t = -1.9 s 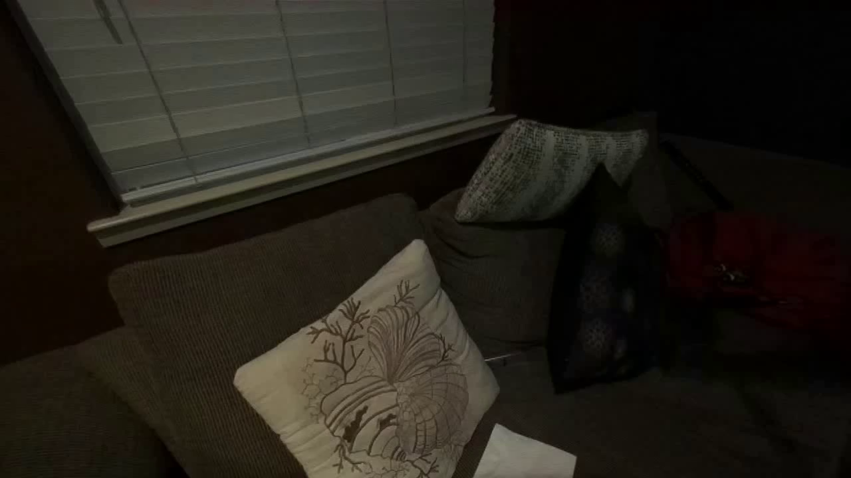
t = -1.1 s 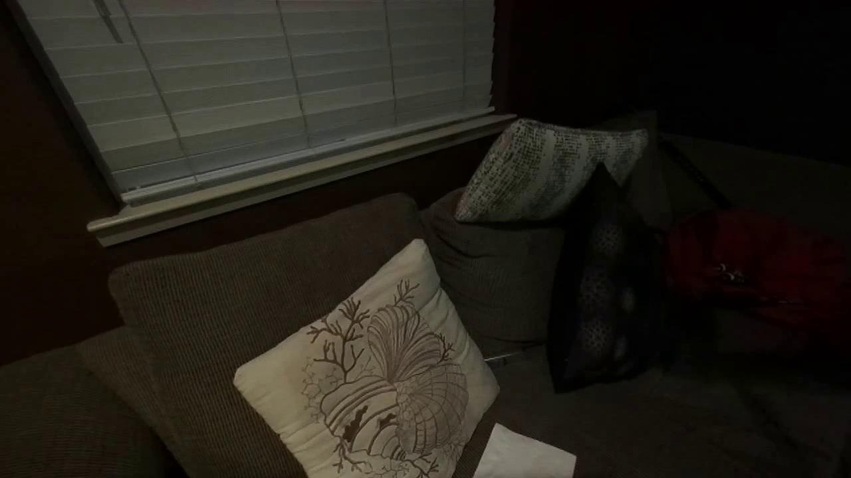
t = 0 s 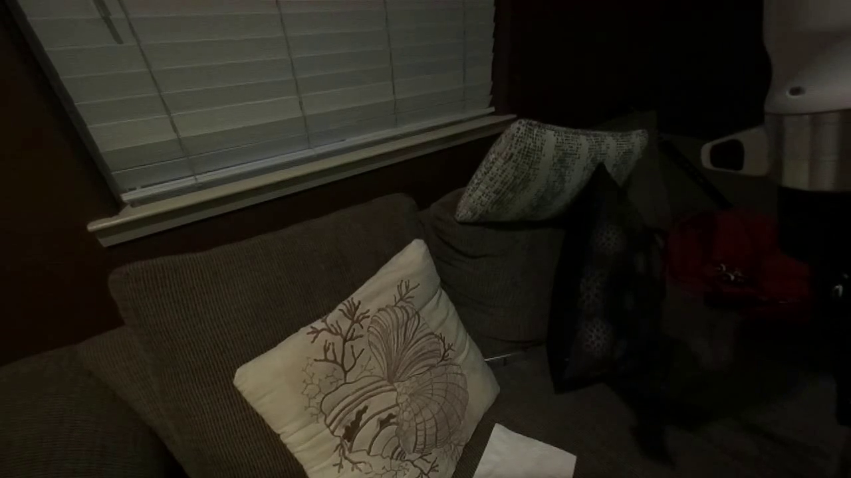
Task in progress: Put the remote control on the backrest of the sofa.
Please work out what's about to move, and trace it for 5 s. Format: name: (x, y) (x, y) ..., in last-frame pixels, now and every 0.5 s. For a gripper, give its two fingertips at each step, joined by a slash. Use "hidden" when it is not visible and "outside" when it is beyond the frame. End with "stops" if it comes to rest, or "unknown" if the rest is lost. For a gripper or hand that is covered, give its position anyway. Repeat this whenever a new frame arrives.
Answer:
gripper: (832, 339)/outside (759, 355)/(798, 446) (713, 409)/outside (709, 423)/outside (658, 397)/(695, 464) outside (561, 465)/outside outside outside outside outside

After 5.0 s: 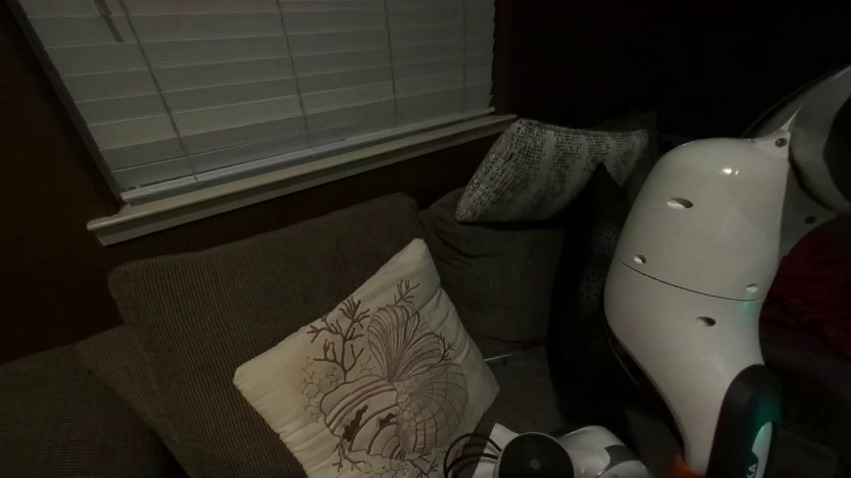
black remote control: hidden hidden hidden hidden hidden (510, 444) (503, 404) (469, 339) (444, 232) (431, 229) (394, 163)
gripper: outside outside outside outside outside (506, 402)/(516, 430) (508, 410)/(517, 439) (466, 332)/(470, 356) (445, 229)/(446, 248) (432, 227)/(430, 245) (405, 168)/(399, 181)

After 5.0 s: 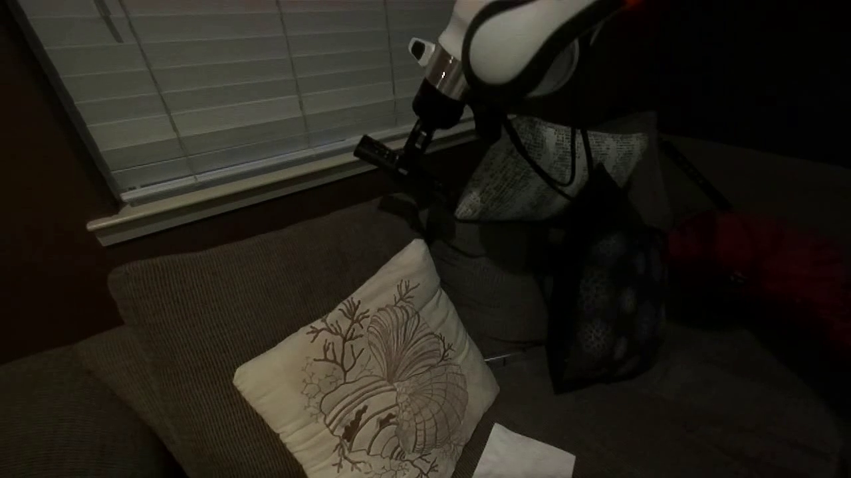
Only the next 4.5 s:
black remote control: (394, 163) (385, 162) (382, 174) (390, 210) (398, 226) (388, 218) (359, 218) (362, 234) (371, 239) (372, 253)
gripper: (405, 168)/(399, 181) (404, 159)/(397, 169) (381, 172)/(374, 181) (401, 215)/(396, 226) (407, 221)/(403, 236) (393, 212)/(390, 229) (361, 212)/(358, 229) (367, 231)/(365, 247) (374, 235)/(373, 251) (374, 236)/(374, 256)

